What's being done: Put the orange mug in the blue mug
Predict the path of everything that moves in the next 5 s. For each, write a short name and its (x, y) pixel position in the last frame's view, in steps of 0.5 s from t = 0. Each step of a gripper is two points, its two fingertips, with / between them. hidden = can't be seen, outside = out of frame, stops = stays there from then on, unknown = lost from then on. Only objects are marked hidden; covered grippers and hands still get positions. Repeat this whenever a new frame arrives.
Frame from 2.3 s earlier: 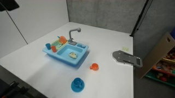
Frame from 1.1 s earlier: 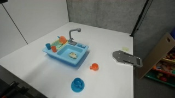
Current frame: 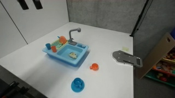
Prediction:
gripper: (39, 10)/(27, 10) (53, 27)/(43, 24) (65, 38)/(57, 34) (67, 41)/(60, 36) (69, 43)/(62, 37) (78, 46)/(73, 39) (89, 49)/(84, 42) (94, 55)/(90, 47) (96, 59)/(93, 52) (96, 59)/(93, 52) (97, 64)/(95, 56)

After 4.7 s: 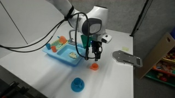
orange mug: (95, 67) (95, 67) (95, 67) (95, 67) (95, 67) (96, 66) (98, 64) (101, 61) (101, 61) (100, 63) (100, 63)
gripper: (96, 61)/(93, 53) (97, 65)/(95, 58) (97, 66)/(95, 59) (95, 64)/(93, 57) (95, 64)/(93, 58) (96, 64)/(95, 60) (98, 61)/(98, 61) (100, 59)/(100, 58) (100, 59)/(99, 58) (98, 61)/(98, 60) (98, 61)/(97, 61)

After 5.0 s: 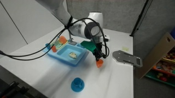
orange mug: (100, 63) (97, 66) (93, 70) (87, 71) (81, 72) (78, 74) (76, 75) (76, 76) (77, 76) (78, 78) (78, 80)
gripper: (98, 61)/(97, 61) (95, 64)/(95, 63) (91, 68)/(90, 67) (84, 69)/(84, 69) (77, 71)/(76, 70) (74, 73)/(74, 73) (73, 73)/(72, 73) (73, 74)/(72, 74) (74, 74)/(74, 74) (75, 76)/(75, 76) (76, 78)/(75, 78)

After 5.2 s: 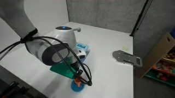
gripper: (75, 79)/(75, 78) (75, 79)/(74, 79) (76, 79)/(73, 78) (80, 79)/(70, 75) (81, 79)/(71, 72) (80, 72)/(71, 64) (79, 62)/(69, 54) (74, 52)/(63, 45) (64, 37)/(52, 30) (44, 27)/(31, 22) (33, 19)/(17, 15)

